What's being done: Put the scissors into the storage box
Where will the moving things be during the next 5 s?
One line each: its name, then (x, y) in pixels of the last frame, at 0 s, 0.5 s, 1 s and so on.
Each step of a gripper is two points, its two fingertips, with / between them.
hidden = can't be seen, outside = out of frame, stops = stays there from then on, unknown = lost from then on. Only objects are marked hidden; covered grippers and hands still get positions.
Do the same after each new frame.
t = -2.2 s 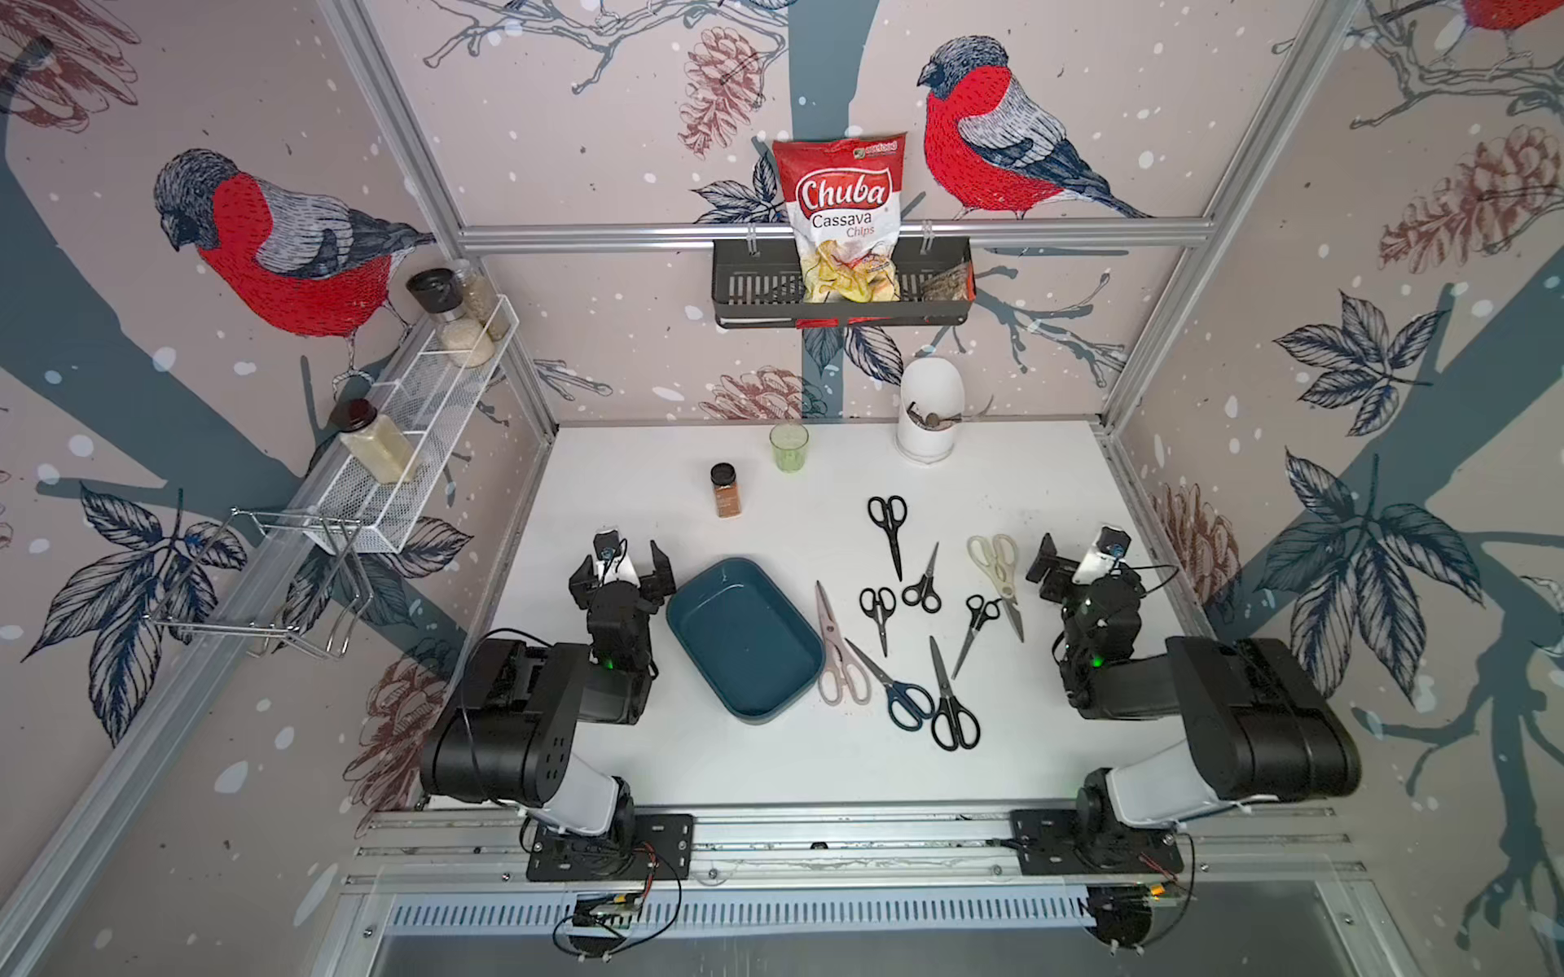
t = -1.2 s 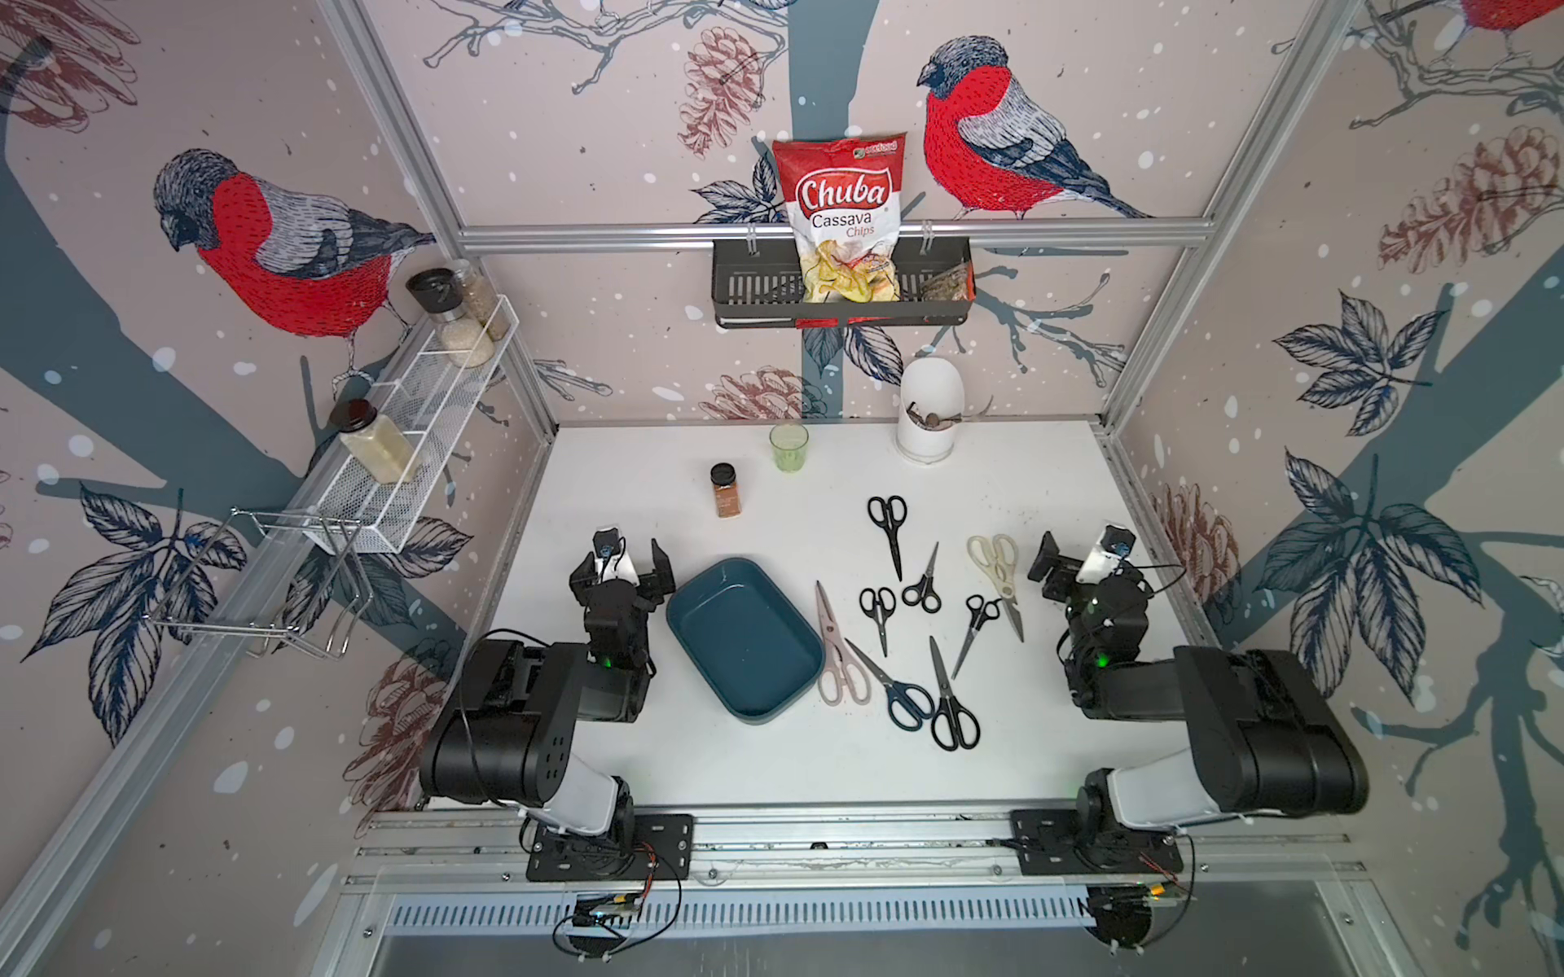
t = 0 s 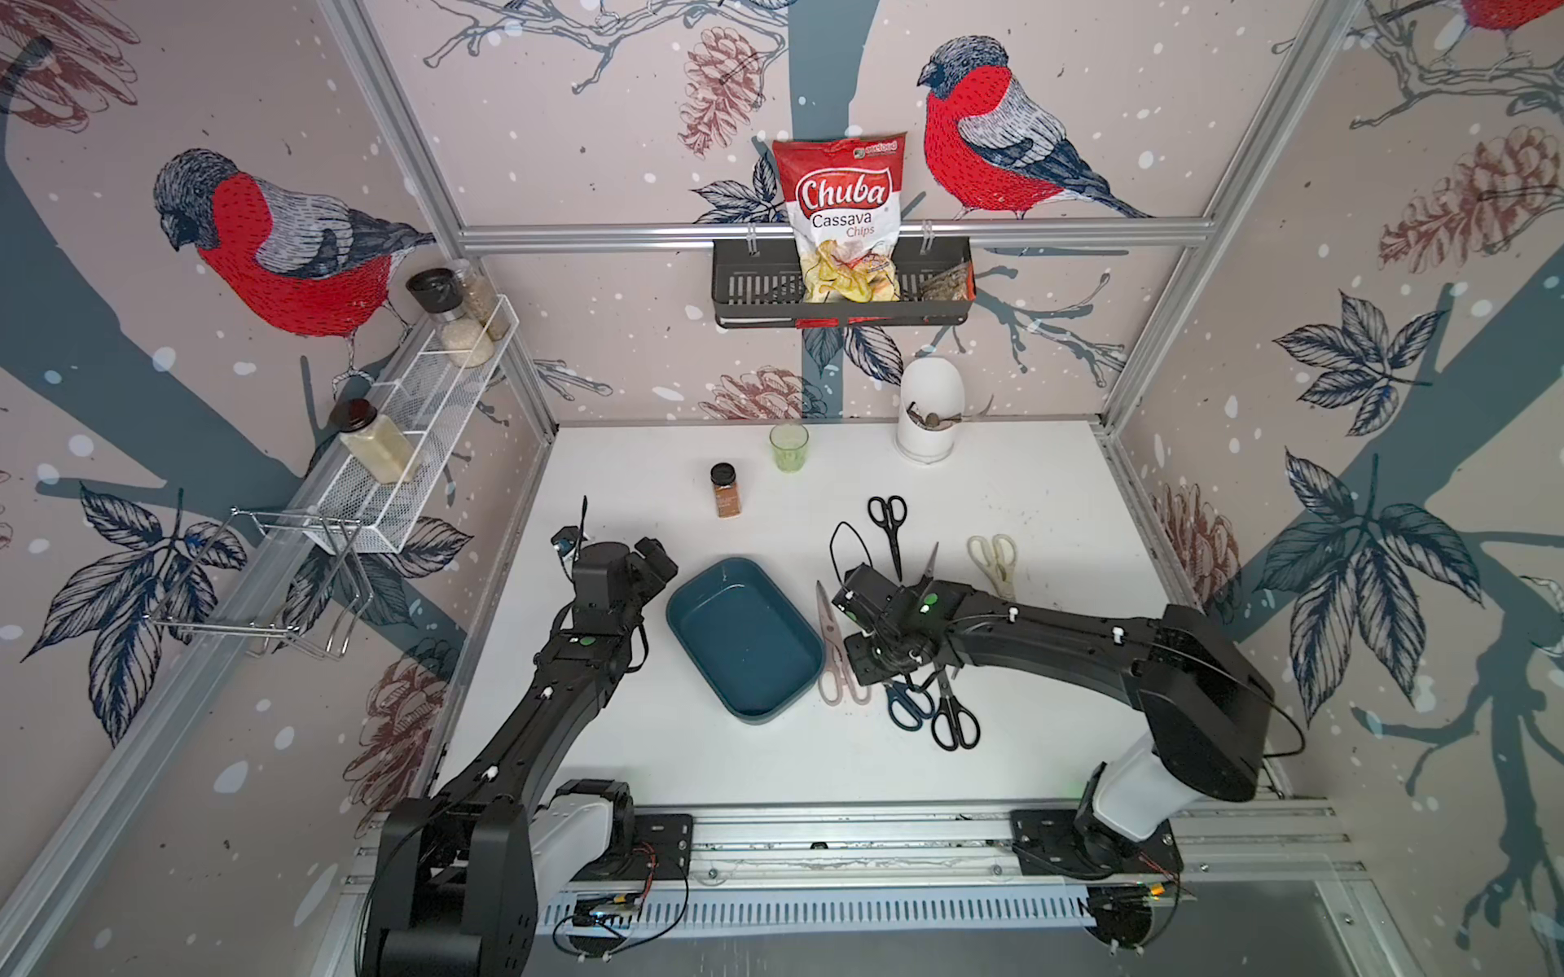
pink scissors: (838, 652) (838, 652) (838, 652) (840, 637) (829, 587) (745, 601) (747, 627) (755, 642) (765, 655) stops
robot's left gripper: (614, 579)/(656, 543) (608, 584)/(649, 545) (591, 590)/(633, 549) (583, 599)/(624, 557) (583, 604)/(623, 560) (576, 659)/(603, 607) (576, 648)/(601, 596) (574, 646)/(601, 595) (572, 644)/(599, 593) (585, 605)/(617, 559) (662, 561)/(707, 533)
robot's right gripper: (858, 663)/(874, 657) (861, 684)/(876, 680) (859, 681)/(869, 678) (862, 671)/(867, 670) (862, 608)/(866, 607) (779, 627)/(782, 625) (776, 651)/(779, 649) (785, 662)/(788, 659) (770, 647)/(788, 631) (829, 552)/(854, 549) (913, 580)/(936, 586)

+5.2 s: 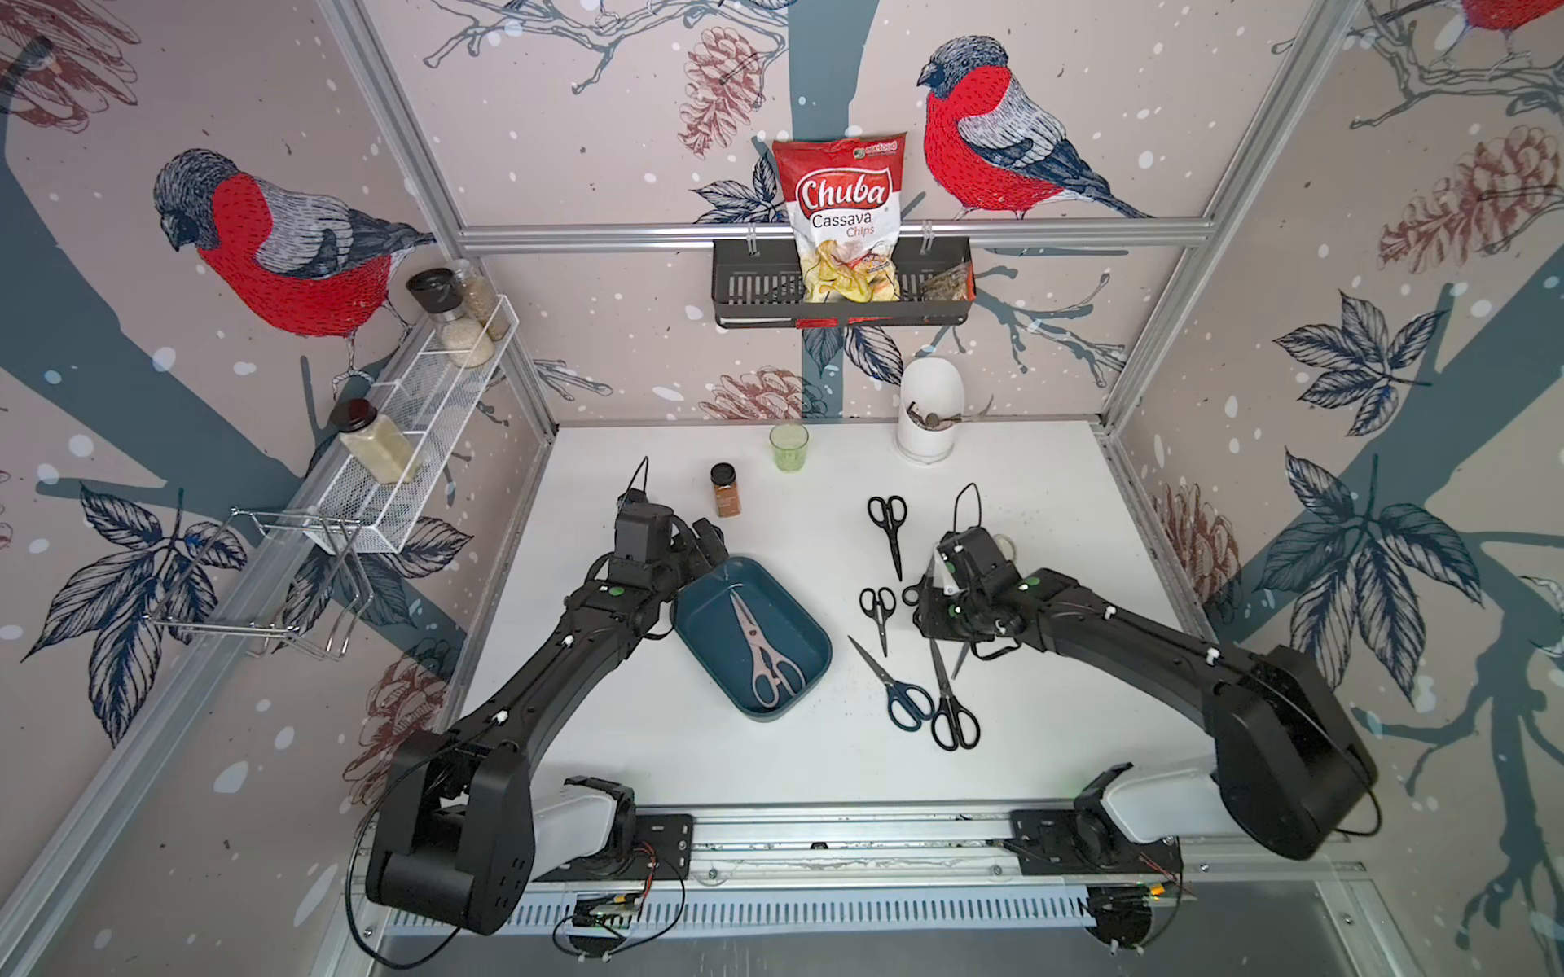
blue-handled scissors: (897, 691) (897, 691) (897, 691) (897, 691) (892, 657) (850, 594) (792, 611) (755, 652) stops
robot's left gripper: (674, 559)/(719, 532) (678, 558)/(724, 531) (677, 557)/(723, 531) (666, 561)/(713, 533) (651, 572)/(698, 542) (619, 598)/(661, 559) (597, 642)/(628, 593) (592, 632)/(621, 582) (589, 633)/(619, 582) (602, 592)/(636, 547) (669, 564)/(713, 535)
robot's right gripper: (914, 619)/(936, 622) (914, 683)/(934, 679) (919, 692)/(935, 689) (916, 697)/(930, 693) (915, 675)/(920, 673) (895, 597)/(899, 596) (808, 615)/(812, 613) (777, 658)/(780, 656) (767, 667)/(783, 655) (796, 593)/(819, 587) (887, 567)/(906, 572)

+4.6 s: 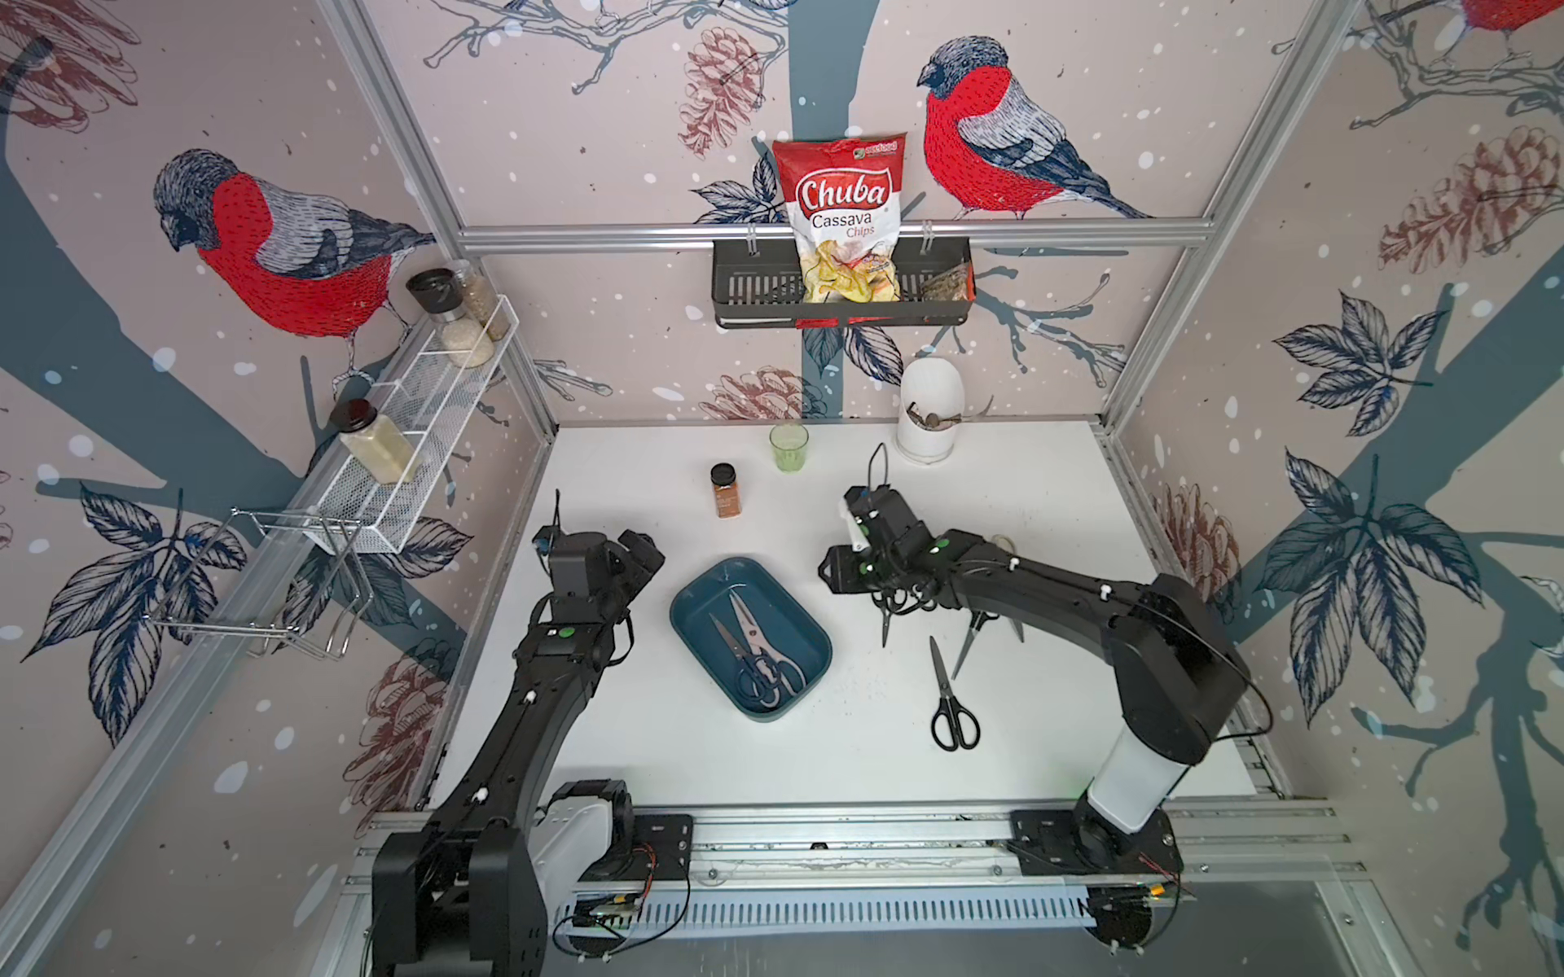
small black-handled scissors: (887, 606) (887, 606) (887, 606) (887, 606) (887, 603) (883, 593) (831, 568) (772, 592) (750, 631) stops
robot's left gripper: (613, 580)/(650, 538) (677, 565)/(721, 538) (694, 576)/(738, 549) (689, 575)/(733, 547) (689, 575)/(733, 548) (685, 580)/(729, 552) (638, 591)/(679, 554) (604, 649)/(634, 600) (606, 640)/(635, 591) (606, 629)/(635, 580) (642, 569)/(678, 533)
robot's right gripper: (818, 573)/(841, 572) (893, 570)/(911, 575) (895, 580)/(907, 580) (900, 583)/(912, 583) (898, 590)/(910, 589) (900, 586)/(904, 585) (871, 529)/(875, 529) (782, 580)/(785, 579) (760, 622)/(763, 621) (760, 598)/(776, 589) (834, 531)/(853, 530)

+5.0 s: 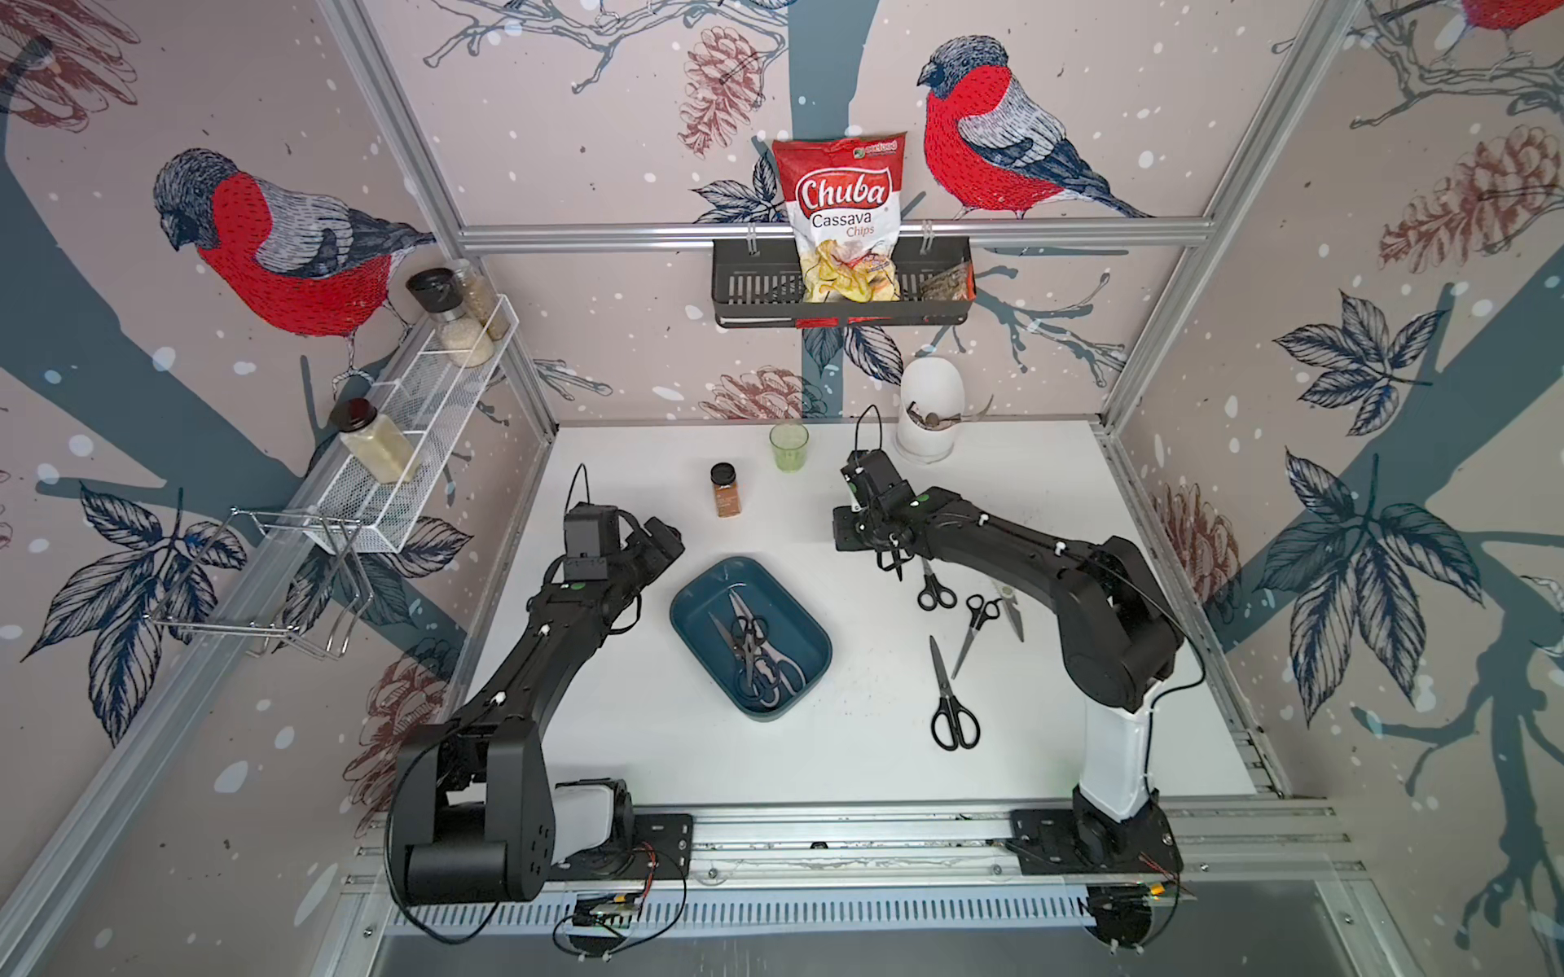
all-black scissors: (889, 530) (889, 530) (889, 530) (888, 532) (885, 527) (824, 558) (758, 613) (758, 636) stops
robot's left gripper: (642, 569)/(679, 533) (687, 565)/(728, 537) (683, 569)/(726, 543) (682, 571)/(725, 544) (674, 567)/(719, 540) (636, 596)/(678, 562) (617, 618)/(654, 577) (617, 620)/(654, 579) (617, 619)/(653, 578) (619, 594)/(656, 554) (671, 555)/(713, 525)
robot's right gripper: (834, 531)/(853, 530) (863, 520)/(883, 521) (860, 515)/(877, 513) (862, 516)/(870, 515) (867, 502)/(871, 501) (791, 528)/(795, 527) (728, 590)/(731, 588) (726, 626)/(730, 624) (716, 630)/(733, 618) (740, 563)/(765, 555) (868, 534)/(892, 537)

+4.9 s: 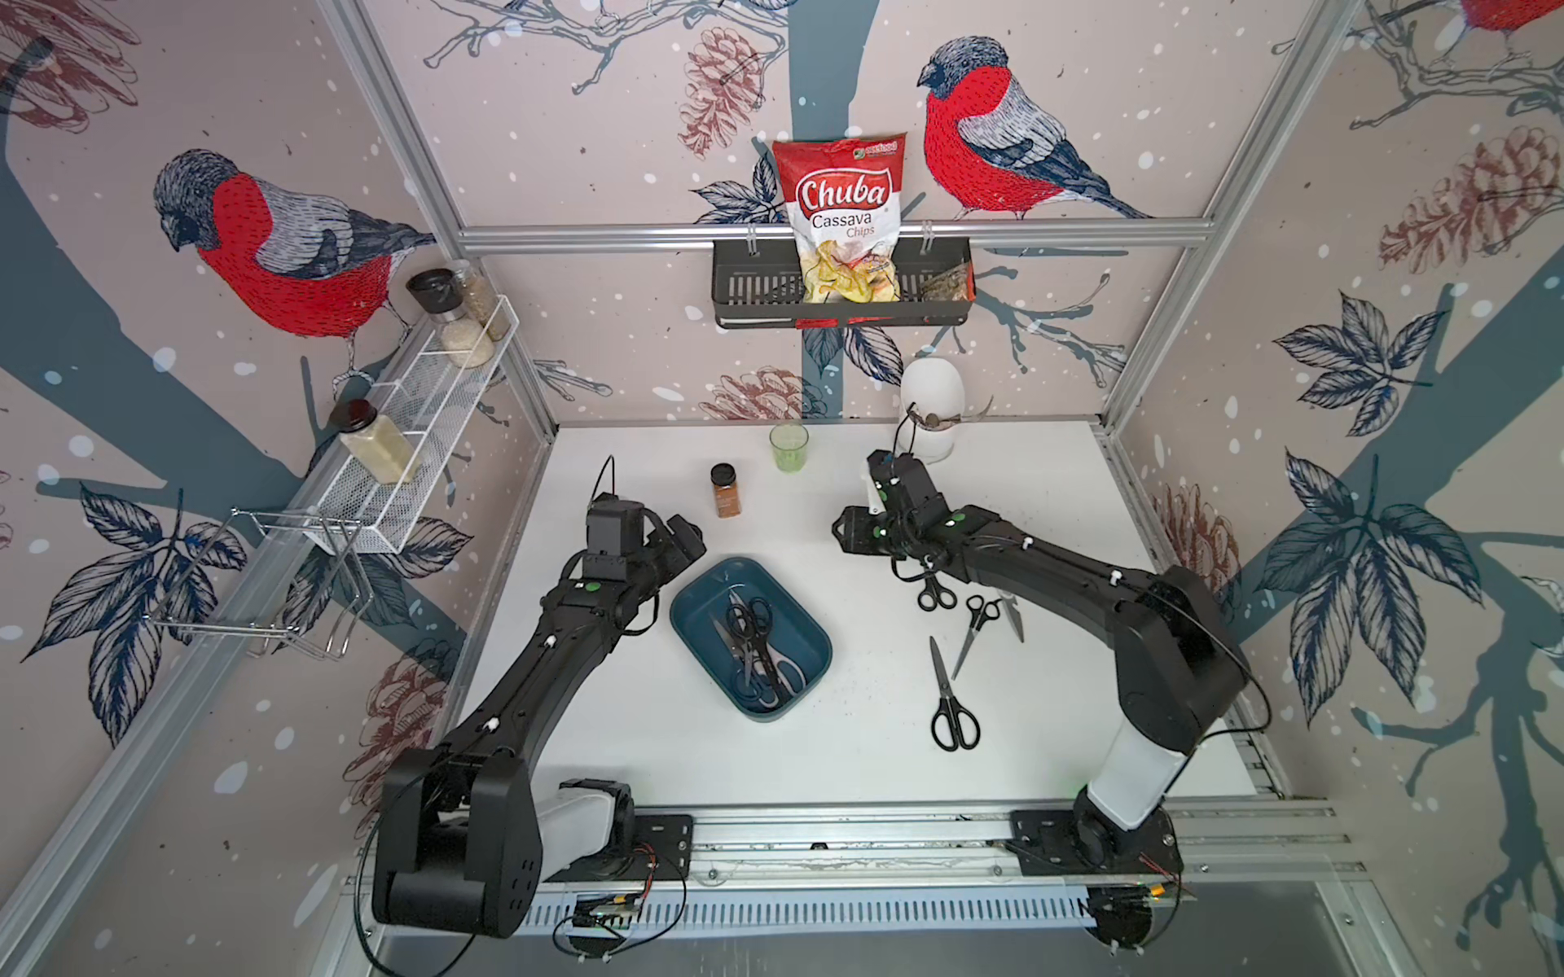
small black-handled scissors: (934, 581) (934, 581) (934, 581) (934, 581) (930, 581) hidden (797, 613) (767, 647) stops
robot's left gripper: (657, 563)/(698, 530) (707, 546)/(751, 523) (704, 554)/(750, 531) (701, 557)/(747, 534) (697, 557)/(743, 535) (694, 561)/(740, 539) (643, 588)/(682, 553) (622, 596)/(659, 557) (618, 598)/(655, 558) (624, 593)/(660, 553) (677, 561)/(720, 532)
robot's right gripper: (833, 528)/(858, 530) (911, 570)/(934, 573) (909, 596)/(929, 595) (912, 600)/(928, 599) (912, 597)/(917, 596) (886, 571)/(891, 571) (793, 597)/(798, 595) (756, 658)/(760, 655) (753, 668)/(763, 660) (768, 622)/(792, 611) (885, 586)/(909, 588)

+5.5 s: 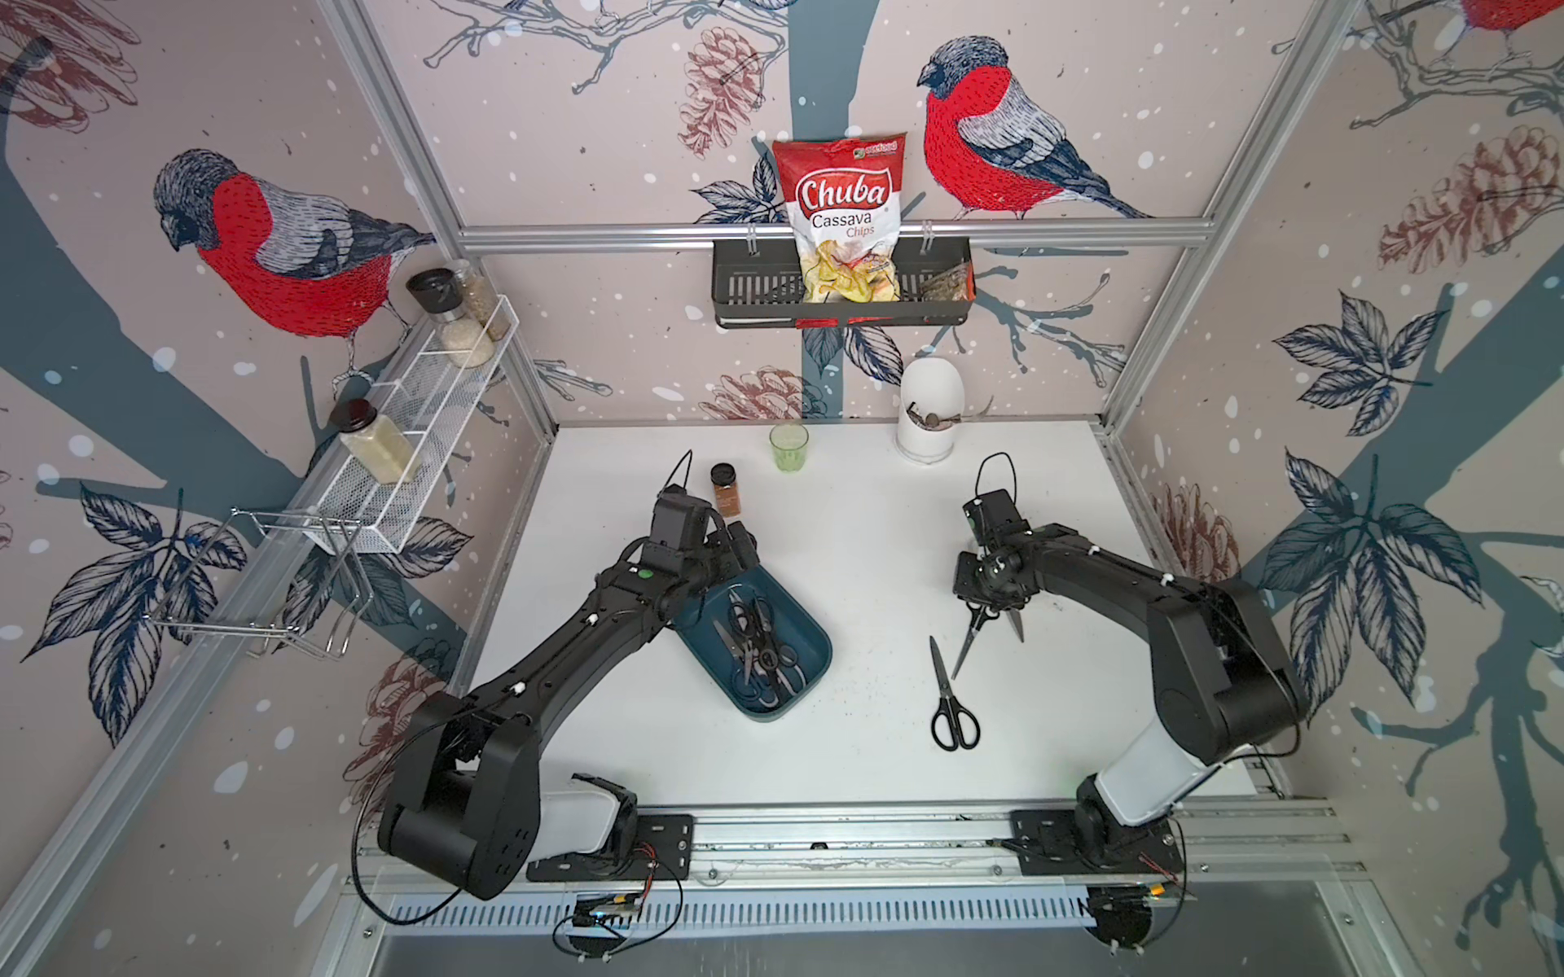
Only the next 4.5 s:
slim black-handled scissors: (975, 628) (973, 623) (970, 618) (968, 613) (928, 586) (867, 574) (830, 597) (792, 621) (770, 635) (770, 635)
robot's left gripper: (708, 563)/(753, 540) (715, 566)/(761, 544) (716, 563)/(762, 542) (715, 565)/(761, 543) (702, 564)/(750, 543) (639, 598)/(677, 561) (614, 625)/(645, 579) (614, 619)/(645, 574) (614, 615)/(644, 570) (625, 597)/(657, 556)
robot's right gripper: (962, 590)/(981, 595) (958, 601)/(975, 605) (941, 591)/(951, 592) (937, 586)/(940, 586) (912, 552)/(915, 552) (809, 542)/(812, 542) (722, 590)/(724, 589) (721, 615)/(723, 614) (717, 602)/(734, 598) (778, 561)/(798, 559)

